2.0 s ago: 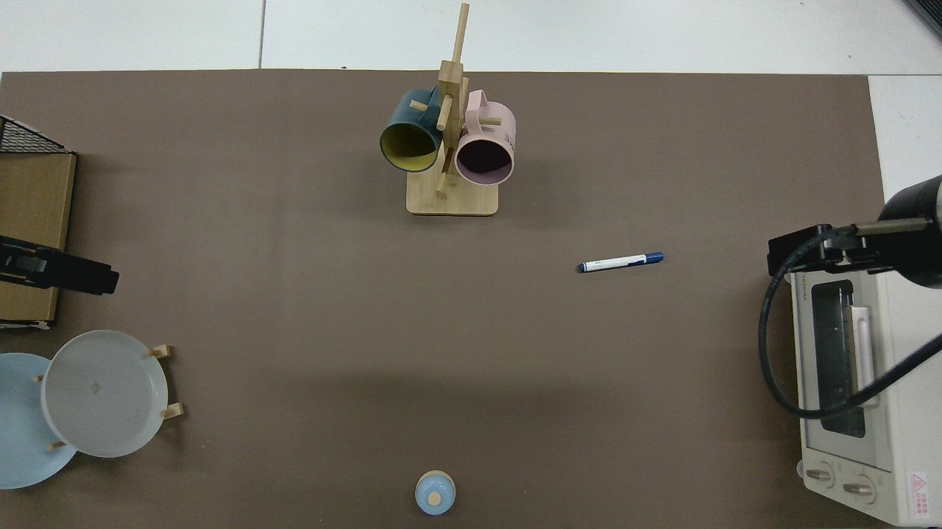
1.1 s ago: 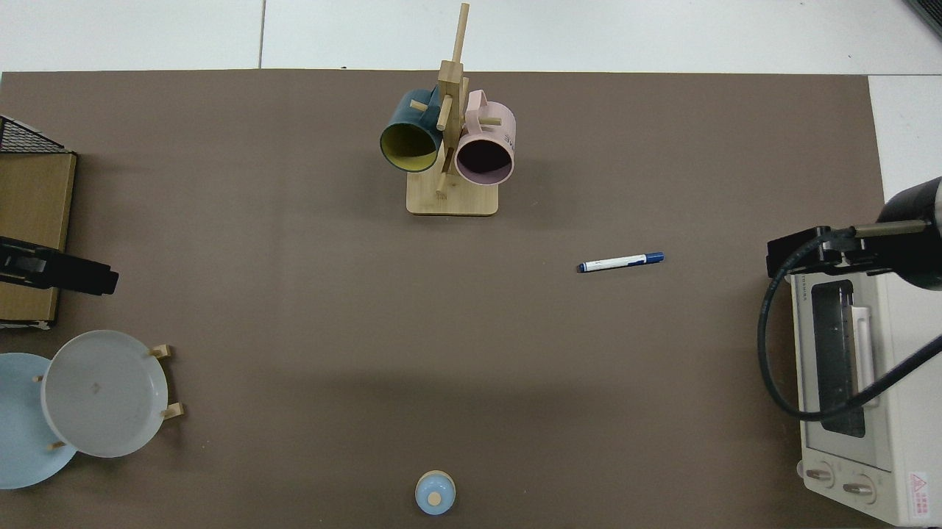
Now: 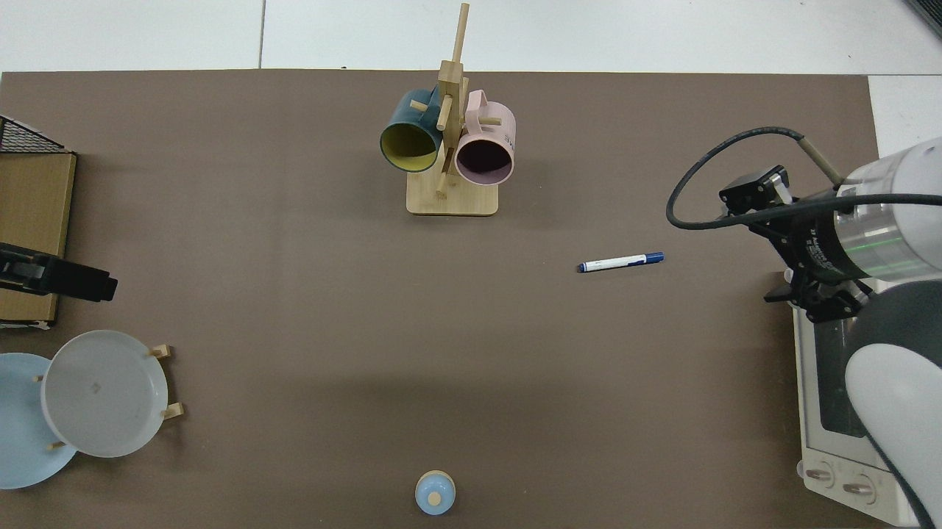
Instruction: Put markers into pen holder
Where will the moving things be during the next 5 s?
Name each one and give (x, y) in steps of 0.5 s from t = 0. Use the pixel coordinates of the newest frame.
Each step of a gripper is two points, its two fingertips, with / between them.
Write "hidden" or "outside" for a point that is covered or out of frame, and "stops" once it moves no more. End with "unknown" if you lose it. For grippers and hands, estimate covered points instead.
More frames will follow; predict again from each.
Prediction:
white marker with blue cap: (620, 263) (620, 263) (620, 263) (620, 263) (620, 263) (620, 263) (620, 263) (619, 261) (619, 253) (635, 258) (683, 284)
robot's right gripper: (760, 300)/(714, 230) (717, 299)/(694, 230) (659, 288)/(640, 229) (641, 290)/(627, 236) (633, 277)/(619, 227) (630, 275)/(616, 227) (629, 277)/(615, 230) (627, 266)/(618, 242) (625, 258)/(622, 250) (653, 265)/(649, 256) (694, 287)/(689, 276)

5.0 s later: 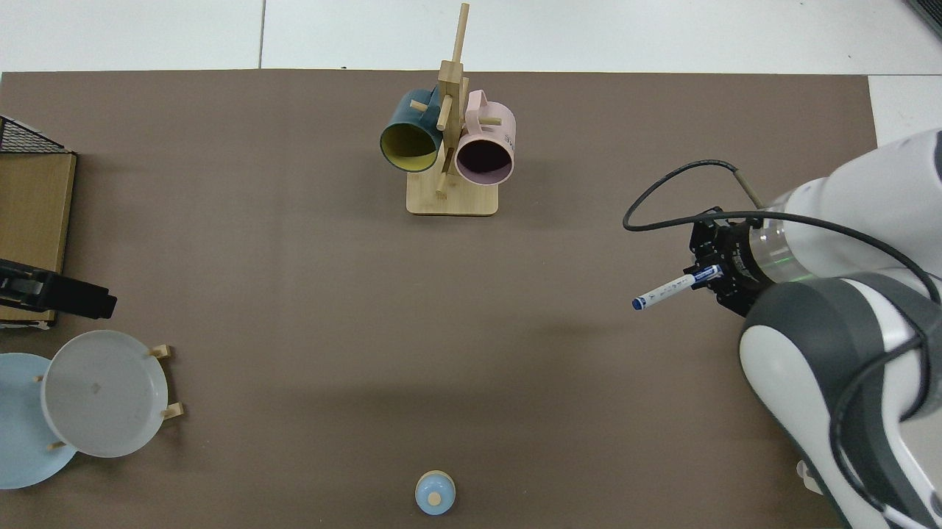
white marker with blue cap: (683, 284) (693, 305) (597, 348) (477, 372) (406, 342) (381, 333) (368, 323) (347, 317) stops
robot's left gripper: (104, 307)/(21, 291) (119, 309)/(36, 290) (163, 308)/(89, 282) (223, 309)/(179, 249) (298, 347)/(263, 278) (338, 337)/(314, 287) (357, 342)/(337, 293) (357, 341)/(339, 296) (361, 345)/(348, 300) (351, 341)/(342, 299) (351, 340)/(342, 300)
robot's right gripper: (693, 286)/(687, 275) (683, 318)/(676, 307) (565, 368)/(559, 355) (471, 361)/(468, 348) (419, 349)/(417, 337) (403, 336)/(401, 323) (378, 325)/(377, 312) (374, 321)/(373, 308) (374, 322)/(372, 309) (374, 324)/(373, 312) (377, 328)/(375, 316)

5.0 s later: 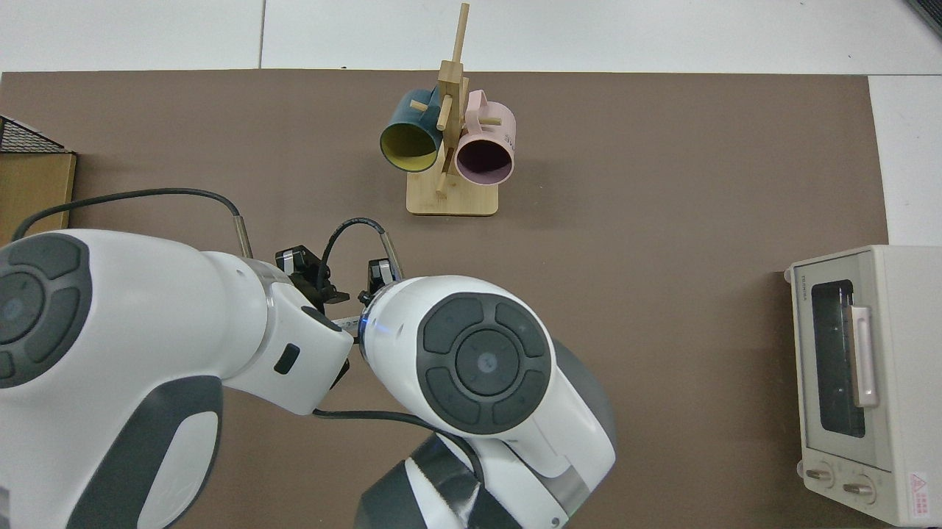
white marker with blue cap: (346, 322) (346, 322) (346, 321) (346, 320) (346, 320) (348, 308) (194, 294) (128, 280) (55, 272) (2, 266) hidden
robot's left gripper: (351, 340)/(342, 300) (351, 341)/(343, 301) (352, 335)/(346, 310) (351, 331)/(348, 318) (334, 325)/(331, 312) (260, 321)/(256, 307) (153, 317)/(146, 304) (43, 305)/(33, 292) outside outside outside
robot's right gripper: (377, 328)/(375, 316) (376, 328)/(374, 316) (376, 326)/(374, 314) (376, 328)/(374, 315) (454, 351)/(429, 292) (646, 316)/(579, 269) (776, 285)/(692, 272) (798, 273)/(713, 273) (811, 266)/(723, 268) (836, 267)/(748, 266) (823, 274)/(734, 266)

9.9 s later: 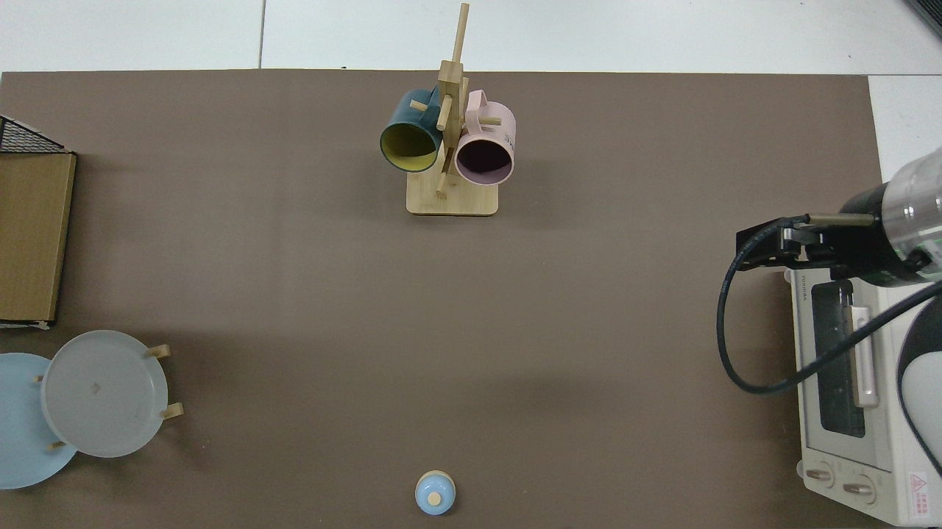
robot's left gripper: outside outside outside outside outside outside (59, 312)/outside (102, 297)/(17, 271) (96, 277)/(9, 255) stops

